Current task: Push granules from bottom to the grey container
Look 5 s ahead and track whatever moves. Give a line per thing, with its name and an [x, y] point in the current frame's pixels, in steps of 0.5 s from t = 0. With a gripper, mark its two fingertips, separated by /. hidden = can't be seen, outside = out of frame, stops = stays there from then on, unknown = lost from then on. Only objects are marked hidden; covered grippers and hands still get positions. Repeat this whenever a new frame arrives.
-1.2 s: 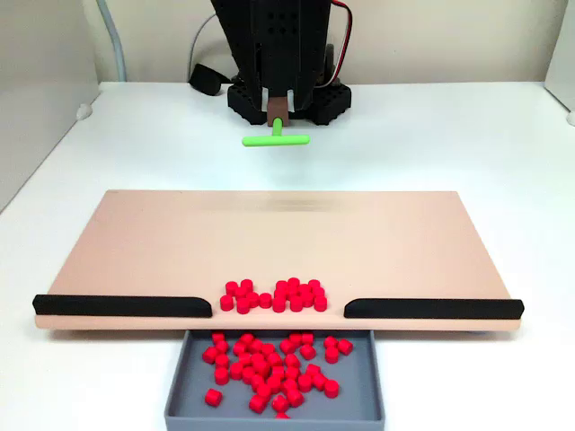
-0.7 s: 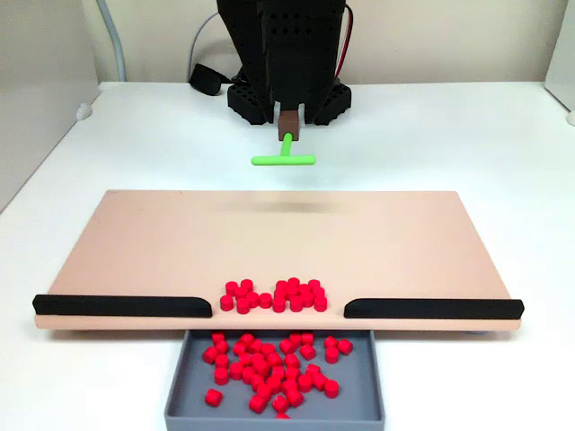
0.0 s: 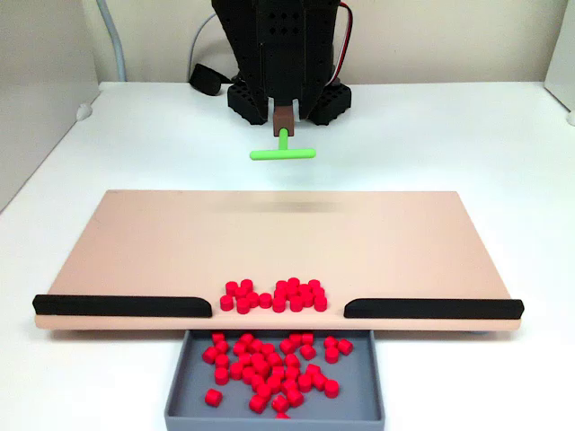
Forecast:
green T-shaped pusher with brown handle: [283, 135] [281, 135] [278, 138] [273, 146] [270, 160] [270, 197] [272, 214] [272, 230] [271, 246] [272, 263] [272, 280]
red granules: [276, 295] [276, 295] [276, 295] [276, 295] [276, 295] [276, 295] [276, 295] [276, 295] [276, 296] [277, 312] [278, 332]
black robot gripper: [268, 118]/[300, 118] [265, 118]/[298, 118] [262, 121]/[295, 121] [258, 128]/[290, 128] [255, 141]/[286, 141] [256, 175]/[287, 175] [257, 192]/[289, 192] [255, 207]/[289, 208] [254, 222]/[290, 222] [254, 237]/[291, 237] [254, 252]/[291, 252]

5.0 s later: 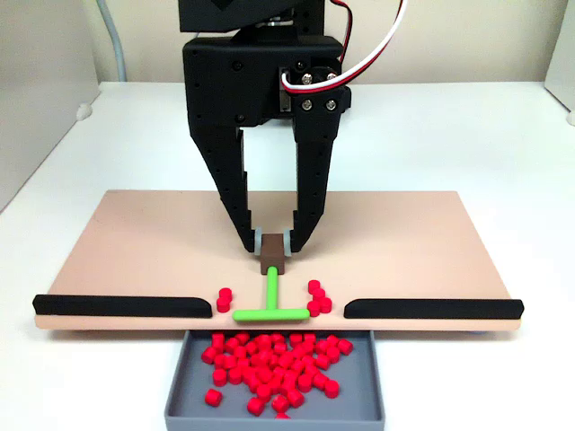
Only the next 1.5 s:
green T-shaped pusher with brown handle: [272, 280] [272, 264] [259, 170] [267, 128]
black robot gripper: [254, 252]/[291, 252] [254, 236]/[292, 236] [245, 149]/[282, 150] [252, 112]/[288, 114]

